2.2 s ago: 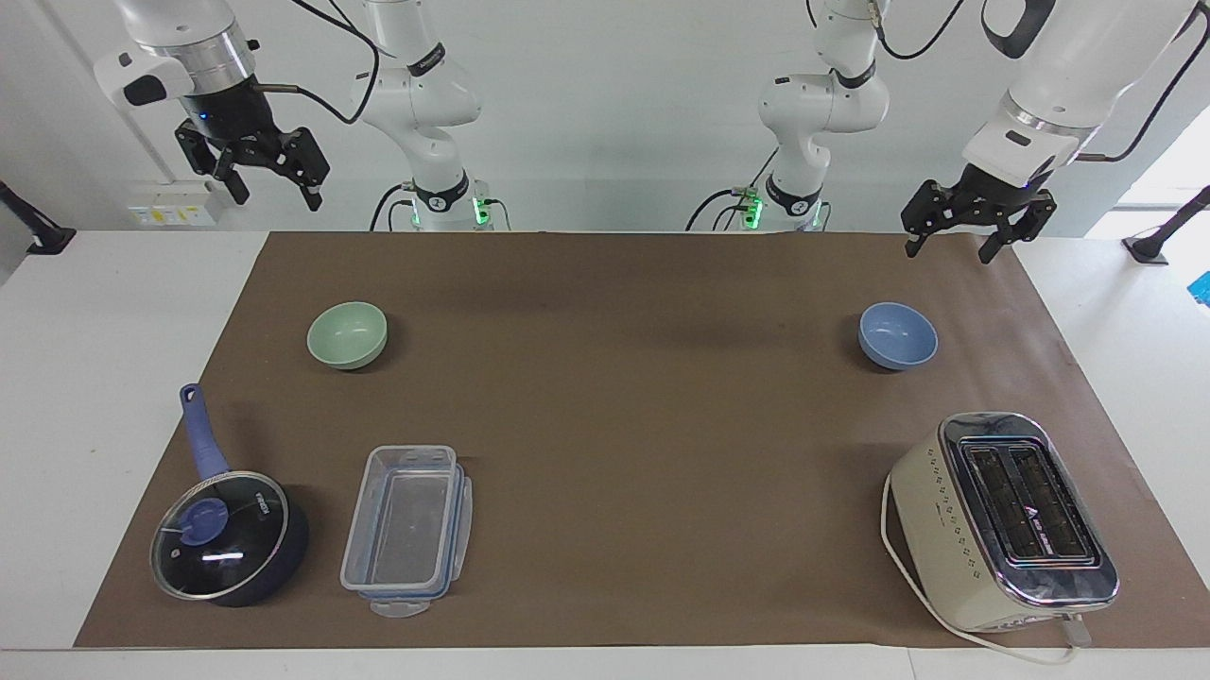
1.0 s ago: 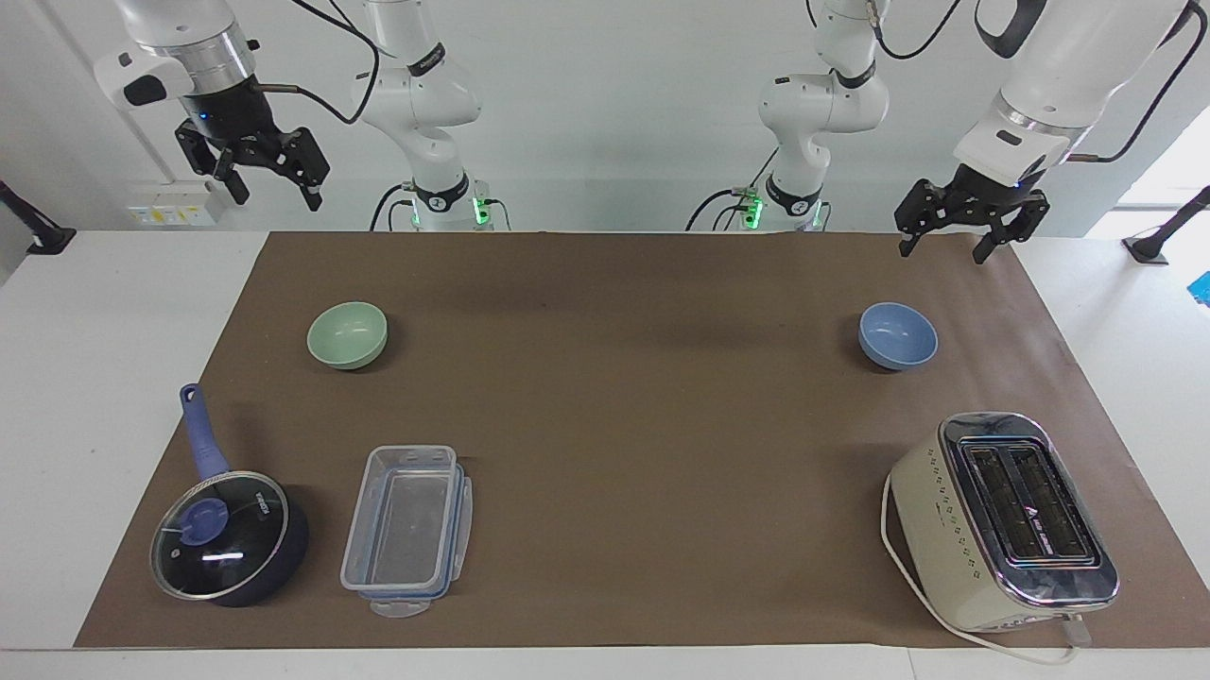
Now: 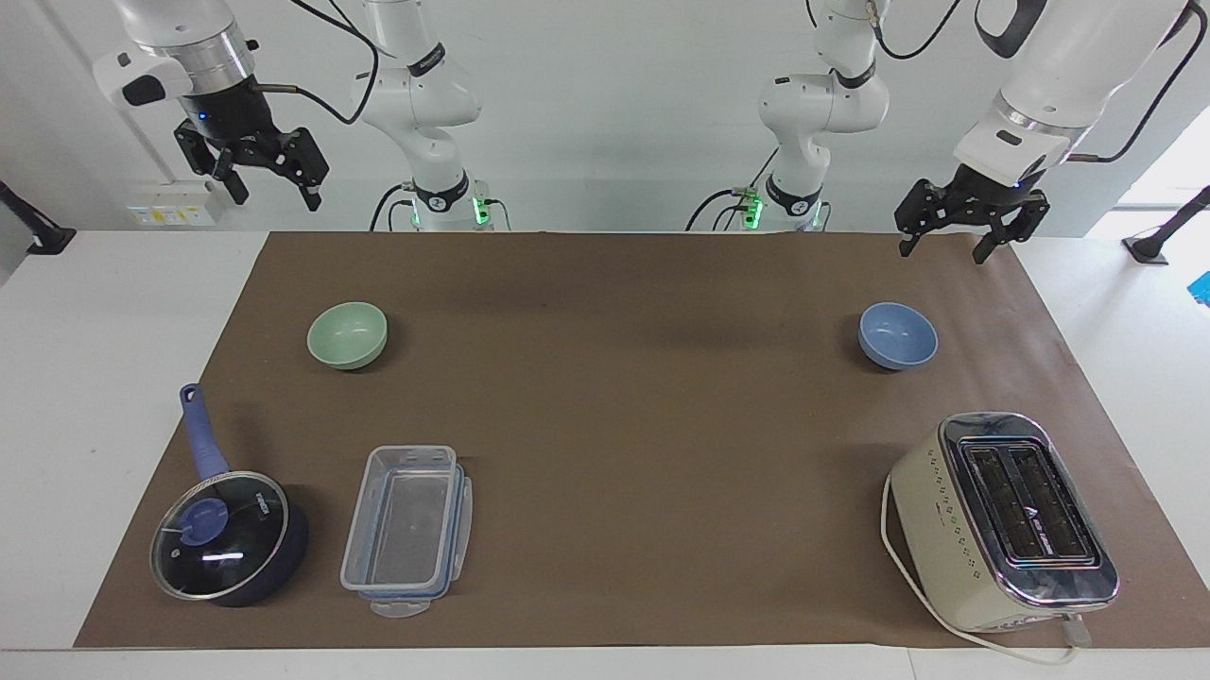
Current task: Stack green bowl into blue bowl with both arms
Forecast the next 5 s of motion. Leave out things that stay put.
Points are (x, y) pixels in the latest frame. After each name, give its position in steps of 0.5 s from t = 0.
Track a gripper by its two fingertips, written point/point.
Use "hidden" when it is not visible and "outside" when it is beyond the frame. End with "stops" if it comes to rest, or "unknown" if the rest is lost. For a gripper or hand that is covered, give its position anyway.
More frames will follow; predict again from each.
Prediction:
blue bowl: (898, 336) (898, 336) (898, 336) (898, 336) (898, 336) (898, 336) (898, 336) (898, 336) (898, 337) (898, 336) (876, 323)
robot's left gripper: (909, 252)/(977, 257) (908, 252)/(977, 257) (909, 252)/(977, 257) (921, 259)/(988, 263) (951, 305)/(1012, 308) (952, 316)/(1008, 320) (942, 323)/(992, 330) (933, 350)/(965, 354) (920, 347)/(945, 350) (929, 345)/(931, 346) (914, 333)/(916, 334)
robot's right gripper: (245, 199)/(313, 205) (244, 199)/(312, 205) (244, 199)/(312, 205) (243, 199)/(311, 205) (244, 199)/(312, 205) (257, 226)/(323, 232) (285, 286)/(346, 288) (290, 327)/(346, 326) (280, 344)/(332, 341) (288, 353)/(336, 350) (311, 355)/(318, 355)

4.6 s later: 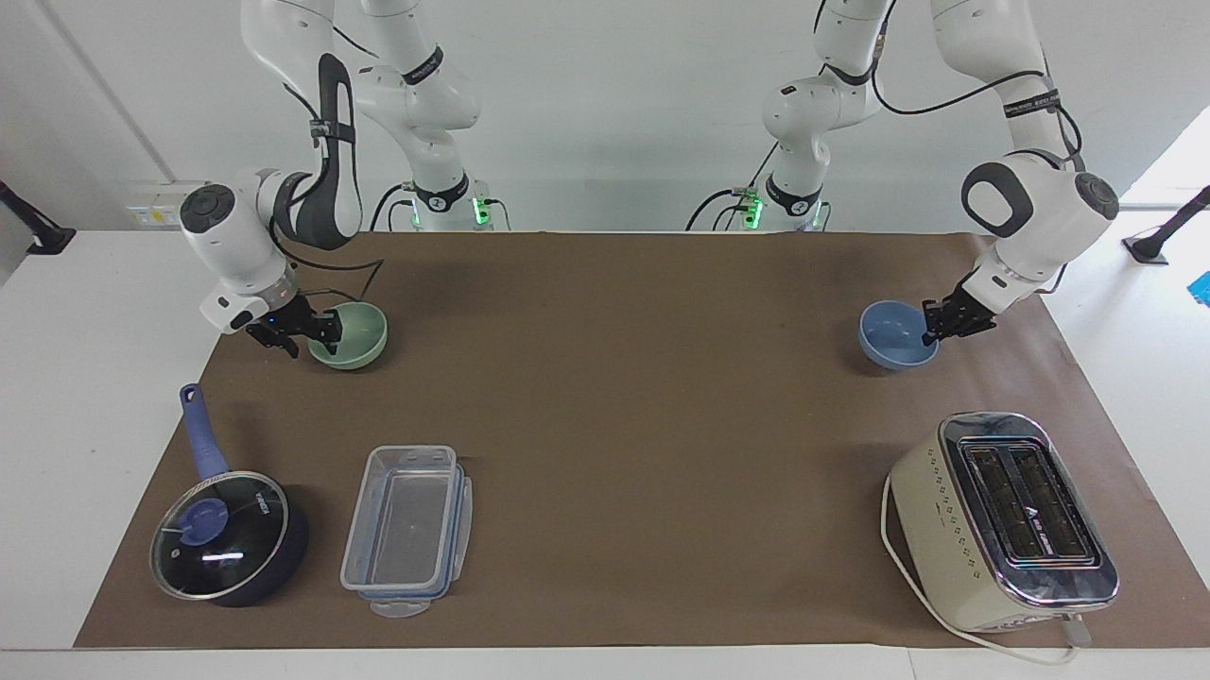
green bowl: (348, 336) (343, 341) (327, 323) (316, 298) (314, 290) (329, 289) (369, 293) (438, 292) (545, 287) (624, 303) (658, 313)
blue bowl: (898, 334) (869, 319) (804, 313) (716, 316) (677, 329) (663, 339) stops
robot's left gripper: (930, 344)/(932, 344) (906, 330)/(908, 330) (839, 325)/(842, 326) (747, 324)/(750, 324) (700, 341)/(703, 341) (695, 346)/(697, 346) (684, 348)/(701, 350) (691, 341)/(741, 348) (803, 303)/(864, 315) (912, 279)/(984, 287) (934, 257)/(1005, 265)
robot's right gripper: (295, 354)/(332, 351) (311, 353)/(314, 352) (286, 332)/(289, 332) (273, 308)/(276, 308) (270, 296)/(273, 296) (278, 296)/(281, 296) (319, 301)/(322, 301) (398, 300)/(401, 300) (499, 290)/(502, 290) (591, 306)/(594, 306) (616, 316)/(619, 316)

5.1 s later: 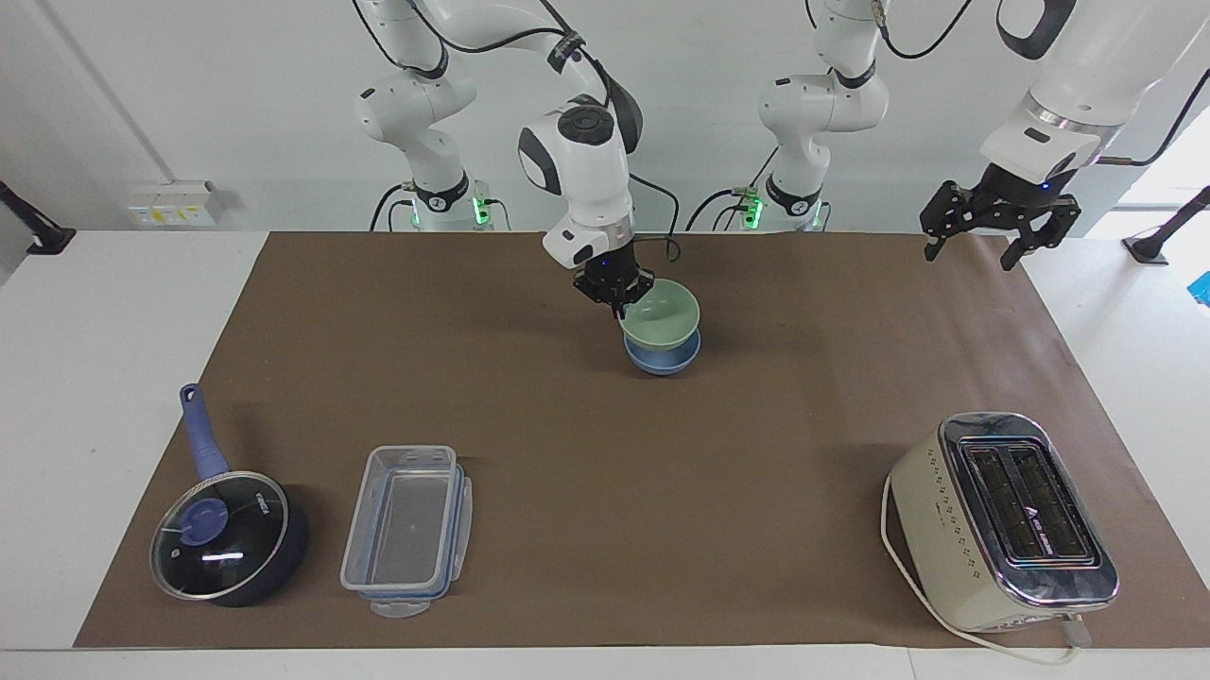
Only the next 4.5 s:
robot's right gripper: (620, 316)/(623, 317) (630, 325)/(633, 325) (630, 327)/(633, 327) (629, 332)/(632, 333) (626, 334)/(633, 334) (601, 335)/(642, 337) (501, 318)/(557, 319) (387, 295)/(448, 298) (318, 274)/(377, 281) (264, 253)/(328, 261)

